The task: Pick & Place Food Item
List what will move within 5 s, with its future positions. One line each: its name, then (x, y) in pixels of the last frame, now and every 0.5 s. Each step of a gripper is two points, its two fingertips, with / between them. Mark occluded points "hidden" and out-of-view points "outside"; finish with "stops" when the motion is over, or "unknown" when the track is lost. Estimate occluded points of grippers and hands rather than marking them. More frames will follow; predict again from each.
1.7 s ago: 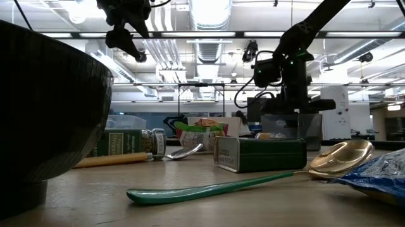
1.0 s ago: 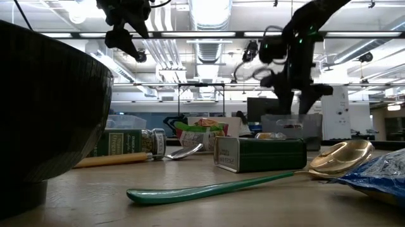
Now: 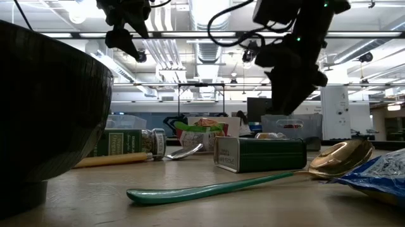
colorful snack bag: (201, 136) (201, 136) (201, 136) (201, 136) (202, 135) (204, 133) (214, 120) (220, 99) (218, 80) (220, 79) (211, 95)
robot's right gripper: (275, 113)/(286, 115) (233, 91)/(242, 99) (216, 117)/(222, 116) (219, 126)/(225, 123) (223, 132)/(227, 130) (224, 127)/(224, 127) (223, 95)/(223, 95) (226, 61)/(226, 61) (223, 57)/(223, 57) (222, 56)/(222, 56) (211, 74)/(211, 74)

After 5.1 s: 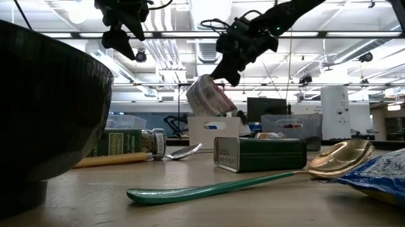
colorful snack bag: (209, 98) (208, 109) (208, 115) (212, 118) (214, 120) stops
robot's right gripper: (210, 76)/(210, 76) (212, 88)/(212, 88) (215, 95)/(215, 95) (225, 101)/(225, 101) (228, 102)/(228, 105) (228, 94)/(230, 103) (237, 71)/(242, 79) (268, 60)/(279, 71) (303, 69)/(324, 76) (314, 90)/(339, 97) (285, 102)/(309, 115)

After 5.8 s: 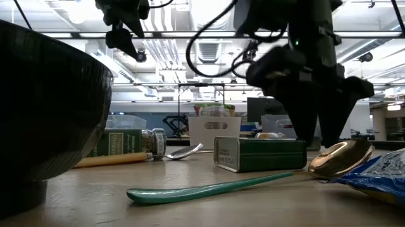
pale wooden utensil: hidden (335, 163) (344, 157) (337, 131) (323, 128) (309, 124) (295, 121) hidden hidden hidden hidden
robot's right gripper: (309, 145)/(330, 146) (314, 163)/(320, 164) (319, 164)/(319, 164) (305, 132)/(305, 132) (277, 79)/(277, 79) (281, 96)/(281, 96) (290, 121)/(290, 121) (294, 131)/(294, 131) (292, 135)/(293, 135) (292, 135)/(292, 135) (282, 131)/(293, 131)

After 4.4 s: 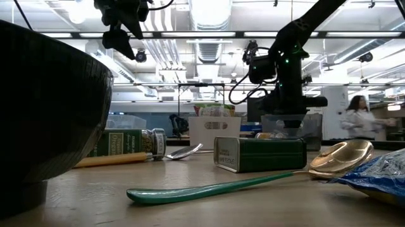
robot's left gripper: (134, 60)/(141, 40) (133, 60)/(141, 40) (134, 60)/(141, 40) (158, 54)/(164, 33) (156, 59)/(162, 37) stops
robot's right gripper: (292, 135)/(292, 135) (285, 134)/(294, 133) (282, 103)/(293, 106) (280, 93)/(290, 99) (271, 123)/(282, 123) (261, 129)/(271, 129) (270, 134)/(280, 134) (264, 129)/(277, 131) (257, 114)/(274, 117) (260, 124)/(278, 126) (262, 134)/(281, 134)

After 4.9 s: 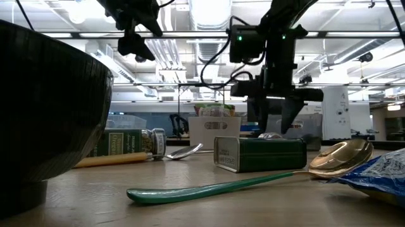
small jar of tan spice: (270, 143) (273, 143) (275, 143) (271, 137) (261, 104) (236, 62) (212, 20) (202, 3) stops
robot's left gripper: (154, 60)/(160, 36) (154, 59)/(160, 34) (152, 60)/(158, 35) (151, 60)/(157, 36) (151, 61)/(157, 36) (167, 44)/(179, 23) (186, 14)/outside (192, 8)/outside (197, 9)/outside (199, 13)/outside (200, 9)/outside
robot's right gripper: (264, 132)/(283, 133) (260, 141)/(279, 141) (264, 146)/(279, 146) (259, 140)/(274, 140) (247, 105)/(262, 110) (212, 37)/(221, 49) (201, 1)/(204, 15) outside/(202, 13) stops

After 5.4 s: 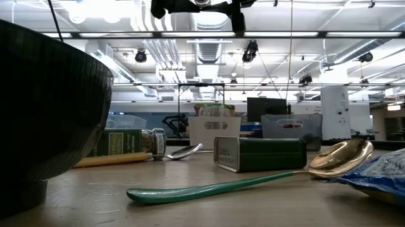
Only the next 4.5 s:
small jar of tan spice: (202, 1) (204, 1) hidden hidden (204, 14) (203, 14) (201, 9) (200, 3) hidden hidden
robot's left gripper: (201, 5)/outside (202, 2)/outside outside (203, 5)/outside (195, 3)/outside (199, 7)/outside (191, 8)/outside (191, 10)/outside outside outside
robot's right gripper: outside/(200, 15) (198, 2)/(201, 16) (198, 3)/(201, 17) (199, 6)/(202, 20) (199, 13)/(203, 27) (197, 10)/(202, 25) (196, 3)/(200, 18) outside/(196, 9) outside outside

